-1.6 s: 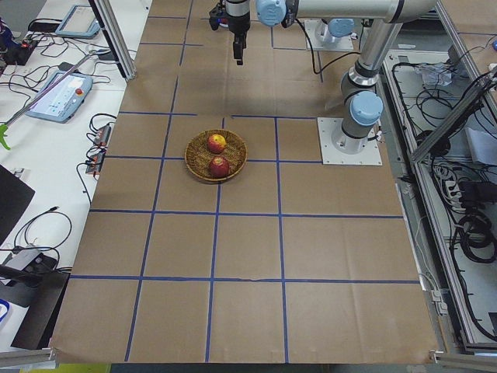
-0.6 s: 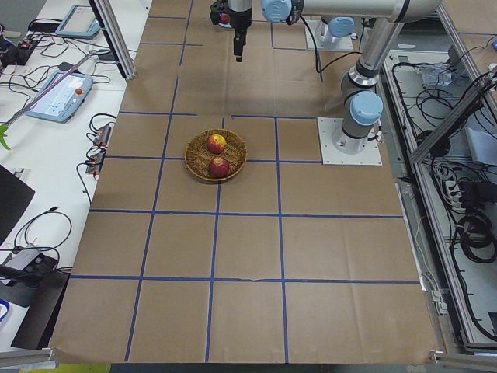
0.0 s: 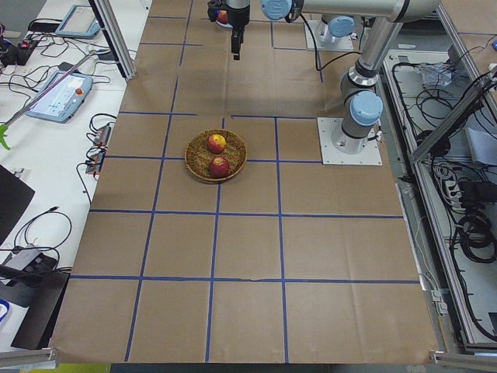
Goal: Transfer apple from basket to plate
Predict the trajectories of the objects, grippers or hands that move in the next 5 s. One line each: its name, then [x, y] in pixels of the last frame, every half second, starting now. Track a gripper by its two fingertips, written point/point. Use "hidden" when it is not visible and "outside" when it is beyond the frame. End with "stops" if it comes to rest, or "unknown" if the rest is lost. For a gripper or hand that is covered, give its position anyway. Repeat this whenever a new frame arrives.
red-yellow apple: [217, 144] [217, 144] [217, 144] [217, 144] [217, 144] [217, 144] [216, 140] [215, 134] [219, 103] [223, 82] [224, 78]
robot's left gripper: [237, 60]/[240, 45] [236, 60]/[240, 45] [234, 74]/[238, 58] [224, 106]/[232, 91] [217, 132]/[225, 117] [213, 147]/[222, 132] [214, 155]/[222, 140] [213, 145]/[218, 136] [217, 108]/[220, 100] [225, 85]/[227, 77] [225, 78]/[226, 71]

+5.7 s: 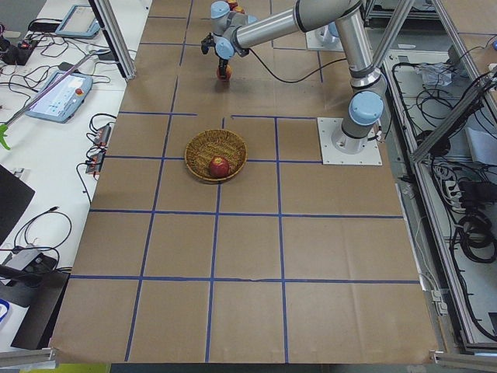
robot's left gripper: [225, 80]/[226, 73] [226, 79]/[227, 72] [225, 77]/[228, 66] [223, 65]/[225, 53] [231, 59]/[236, 46] [238, 55]/[242, 41] [240, 63]/[242, 48] [242, 66]/[244, 51] stops
robot's right gripper: outside outside outside outside outside outside [234, 23]/[235, 12] [225, 49]/[227, 37] [221, 67]/[222, 55] [222, 78]/[223, 66] [224, 78]/[225, 69]

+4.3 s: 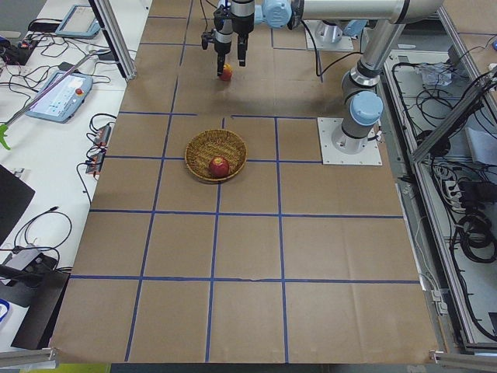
robot's right gripper: [220, 75]/[222, 63] [224, 80]/[225, 68] [222, 72]/[222, 65] [222, 36]/[223, 29] [227, 5]/outside outside [226, 2]/outside [229, 5]/[227, 0] [230, 4]/outside [232, 5]/outside outside

